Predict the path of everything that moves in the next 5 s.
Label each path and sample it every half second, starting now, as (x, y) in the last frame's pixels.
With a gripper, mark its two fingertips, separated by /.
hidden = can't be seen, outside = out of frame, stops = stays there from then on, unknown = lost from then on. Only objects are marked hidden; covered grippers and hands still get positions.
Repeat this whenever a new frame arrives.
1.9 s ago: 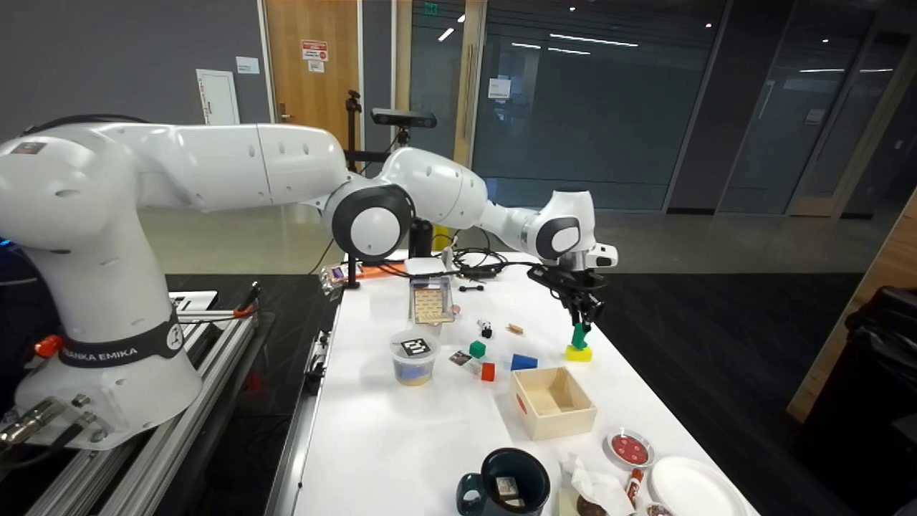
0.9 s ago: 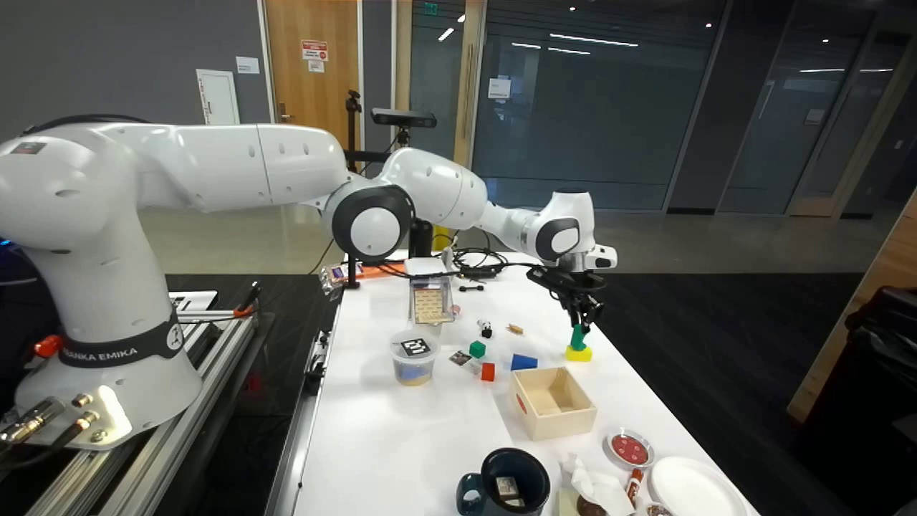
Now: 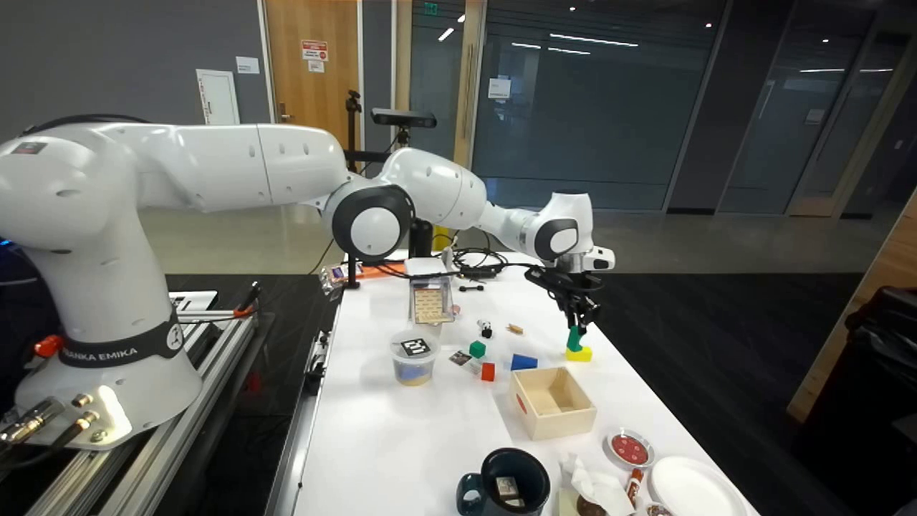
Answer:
gripper: (583, 333)/(574, 328) (582, 332)/(572, 327) (587, 333)/(566, 321) (590, 331)/(566, 317) (584, 324)/(563, 309) (579, 322)/(562, 306) (579, 322)/(562, 307) (590, 327)/(573, 312) (600, 333)/(584, 318) stops

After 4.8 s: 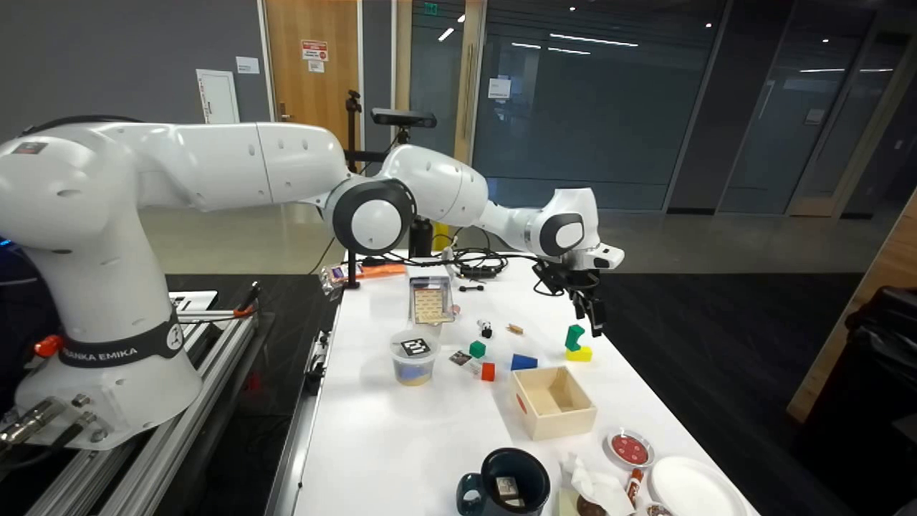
gripper: (597, 335)/(582, 319) (601, 330)/(585, 314) (615, 318)/(597, 302) (615, 319)/(597, 302) (615, 319)/(597, 302) (615, 319)/(597, 302) (626, 314)/(608, 297) (656, 312)/(632, 294) (658, 331)/(628, 313) (653, 342)/(620, 322) (654, 343)/(620, 324)

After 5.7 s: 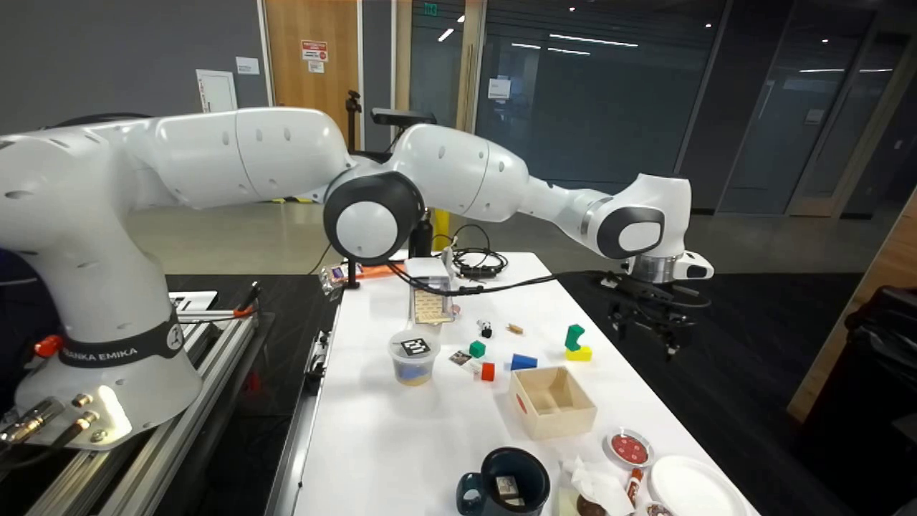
gripper: (666, 361)/(624, 342) (662, 364)/(618, 346) (688, 340)/(639, 324) (715, 297)/(655, 281) (719, 288)/(656, 273) (729, 288)/(663, 275) (773, 273)/(698, 268) (749, 258)/(687, 258) (746, 247)/(690, 251) (745, 247)/(689, 251) (719, 219)/(655, 212)

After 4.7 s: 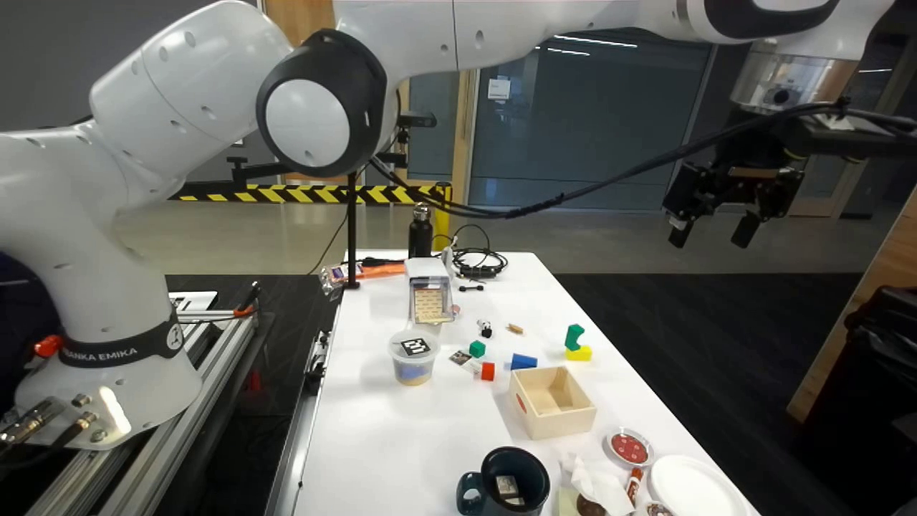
gripper: (739, 247)/(679, 247) (711, 204)/(647, 195) (709, 196)/(646, 180) (716, 202)/(653, 183) (709, 208)/(651, 186) (675, 220)/(620, 192) (661, 223)/(606, 193) (658, 222)/(606, 193) (641, 242)/(592, 213) (615, 271)/(570, 241) (617, 271)/(572, 241)

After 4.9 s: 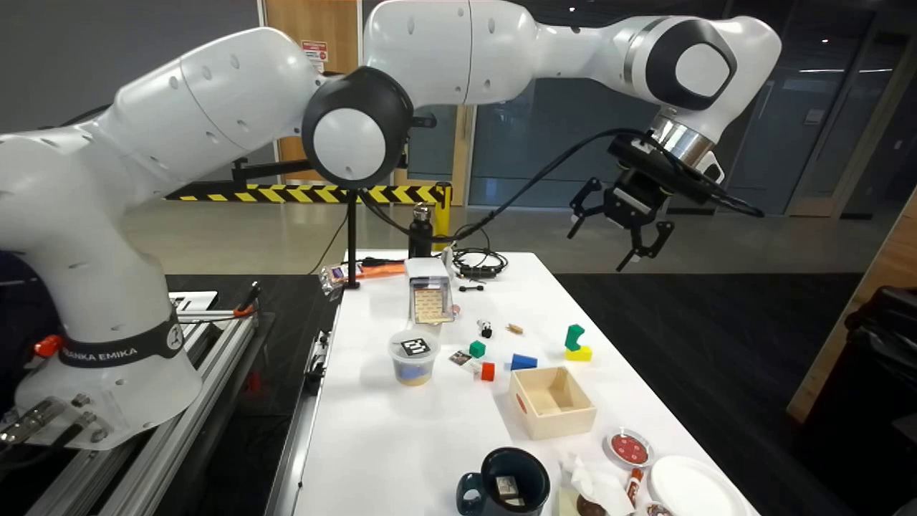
gripper: (617, 271)/(572, 241) (617, 271)/(572, 241) (616, 269)/(572, 241) (600, 268)/(559, 245) (573, 296)/(536, 273) (568, 303)/(533, 279) (567, 301)/(536, 279) (550, 318)/(525, 296) (539, 330)/(515, 305) (537, 332)/(513, 307) (526, 355)/(503, 330)

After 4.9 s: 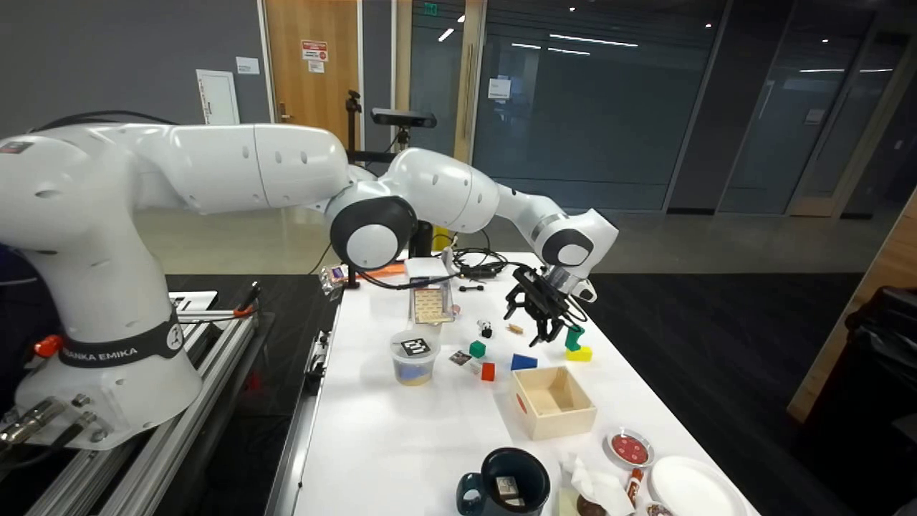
gripper: (531, 346)/(508, 321) (515, 367)/(493, 342) (521, 361)/(499, 338) (518, 357)/(496, 334) (520, 358)/(497, 336) (520, 361)/(497, 341) (520, 361)/(497, 341) (539, 336)/(514, 320) (536, 342)/(510, 326) (529, 348)/(503, 332) (493, 348)/(467, 332)

